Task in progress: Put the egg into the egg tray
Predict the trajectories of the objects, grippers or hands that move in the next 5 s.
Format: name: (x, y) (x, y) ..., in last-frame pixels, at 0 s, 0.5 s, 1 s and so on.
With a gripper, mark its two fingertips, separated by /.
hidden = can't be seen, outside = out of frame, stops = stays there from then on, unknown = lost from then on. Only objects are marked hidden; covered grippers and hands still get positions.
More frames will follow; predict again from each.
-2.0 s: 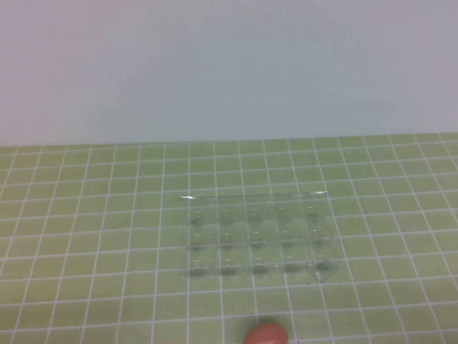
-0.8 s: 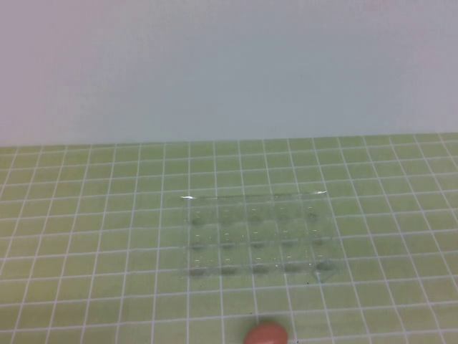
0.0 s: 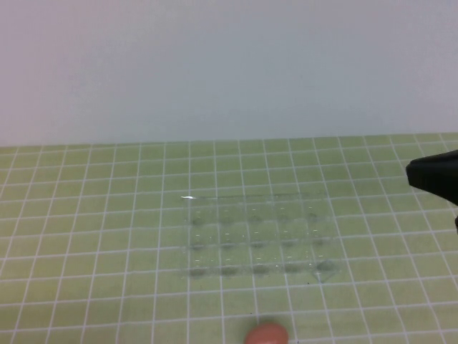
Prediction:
brown egg: (266, 339) (266, 339) (266, 339) (266, 339) (266, 339) (266, 339) (258, 334) (196, 259) (225, 221) (227, 226) (225, 233)
robot's right gripper: (415, 168)/(416, 167) (349, 266)/(349, 264) (307, 326)/(303, 315) outside/(263, 307) outside/(256, 319) outside/(257, 334) outside/(256, 323) (191, 277)/(205, 251) (212, 229)/(234, 215) (214, 230)/(236, 216) (214, 240)/(235, 226)

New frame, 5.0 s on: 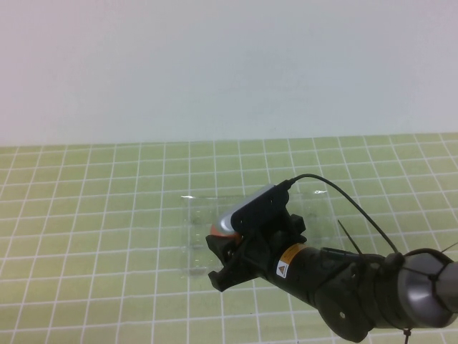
brown egg: (225, 233) (222, 234) (223, 240) (225, 247) (226, 251) (228, 256) stops
robot's right gripper: (214, 240)/(235, 226) (210, 241)/(230, 227) (210, 247)/(231, 233) (212, 253)/(233, 238) (209, 256)/(236, 236) (221, 218)/(229, 209) (331, 143)/(331, 143) (379, 115)/(379, 114) outside outside outside

